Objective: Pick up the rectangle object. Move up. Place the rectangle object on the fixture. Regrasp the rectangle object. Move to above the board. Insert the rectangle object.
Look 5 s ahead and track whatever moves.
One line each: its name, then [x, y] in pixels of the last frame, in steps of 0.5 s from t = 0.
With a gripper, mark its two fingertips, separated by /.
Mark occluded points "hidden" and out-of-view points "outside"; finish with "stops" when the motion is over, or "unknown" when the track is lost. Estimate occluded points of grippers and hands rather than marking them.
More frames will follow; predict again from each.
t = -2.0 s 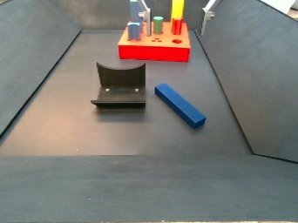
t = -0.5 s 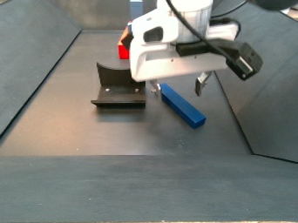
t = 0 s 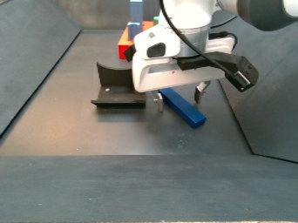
blue rectangular block: [180, 106] [183, 102] [183, 103] [183, 96] [185, 82] [188, 62] [193, 40] [183, 13] [164, 9] [149, 9] [136, 18]
gripper: [163, 108]/[195, 102] [174, 105]/[188, 103] [174, 106]/[188, 103] [174, 101]/[188, 99] [176, 86]/[191, 84] [177, 69]/[193, 67] [181, 47]/[199, 45] [169, 19]/[187, 20] [153, 14]/[171, 15] [139, 16]/[157, 16] [126, 22]/[144, 23]

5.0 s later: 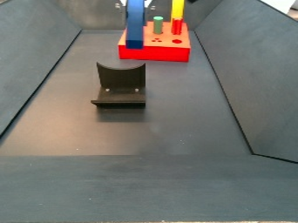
blue rectangular block: [136, 18] [126, 23] [120, 29] [122, 55] [122, 71] stops
gripper: [126, 22]/[144, 23] [115, 20]/[133, 21] [111, 22]/[129, 23] [113, 51]/[129, 50] [113, 73]/[128, 72] [104, 73]/[137, 73] [99, 52]/[135, 51] [95, 28]/[133, 27] outside stops

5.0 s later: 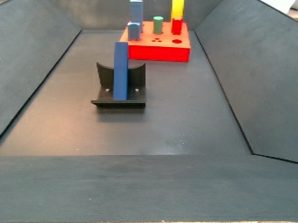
blue rectangular block: [121, 71] [121, 71] [121, 71] [121, 71] [121, 71] [120, 71] [120, 70] [115, 63] [102, 33] [91, 9] hidden
gripper: outside outside outside outside outside [101, 29]/[137, 26] [104, 53]/[137, 51] [109, 49]/[124, 49] [96, 19]/[113, 20] outside outside

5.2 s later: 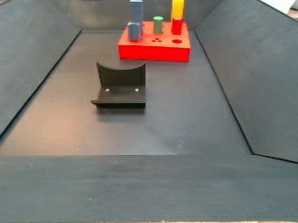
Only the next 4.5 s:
blue rectangular block: hidden hidden hidden hidden hidden hidden hidden [138, 1] [139, 5] [140, 10]

